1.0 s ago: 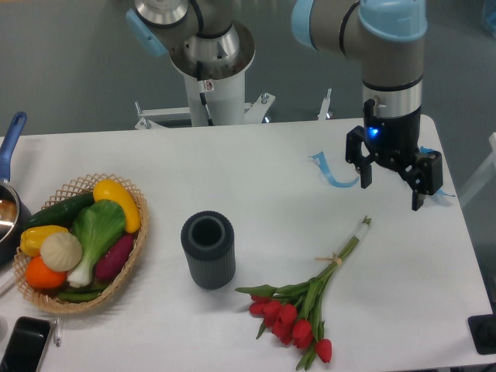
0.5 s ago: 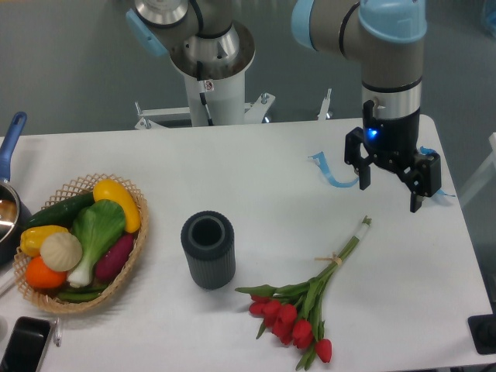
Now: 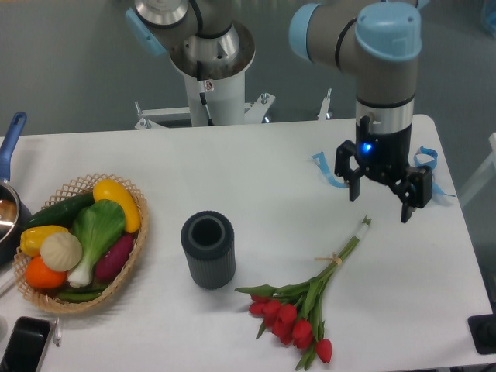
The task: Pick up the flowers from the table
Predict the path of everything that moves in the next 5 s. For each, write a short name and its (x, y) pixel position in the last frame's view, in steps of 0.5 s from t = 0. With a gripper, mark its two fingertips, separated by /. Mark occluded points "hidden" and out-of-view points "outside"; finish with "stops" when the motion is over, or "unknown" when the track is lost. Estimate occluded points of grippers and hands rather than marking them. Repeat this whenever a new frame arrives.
bouquet of red tulips: (307, 299) (307, 299) (307, 299) (307, 299) (307, 299) (307, 299) (307, 299) (307, 299) (304, 297) (306, 300) (317, 303)
gripper: (406, 215)/(358, 196) (367, 244)/(322, 226) (356, 260)/(312, 245) (351, 278)/(310, 261) (344, 282)/(307, 260) (340, 287)/(303, 266) (337, 286)/(303, 265) (333, 285)/(308, 270) (326, 285)/(309, 275) (324, 284)/(313, 277) (327, 284)/(319, 280)

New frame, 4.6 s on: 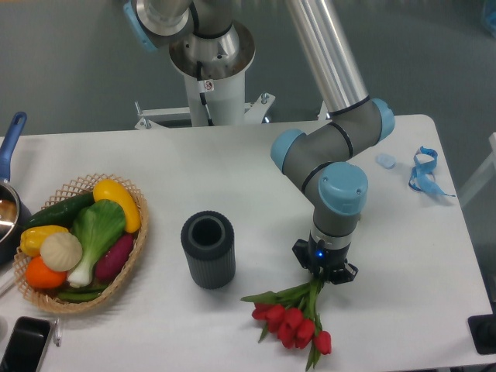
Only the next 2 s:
bouquet of red tulips: (307, 301) (320, 304) (333, 307) (340, 296) (350, 299)
gripper: (324, 284)/(315, 278) (331, 284)/(322, 280) (348, 288)/(338, 284) (350, 278)/(337, 275) (358, 278)/(344, 275)

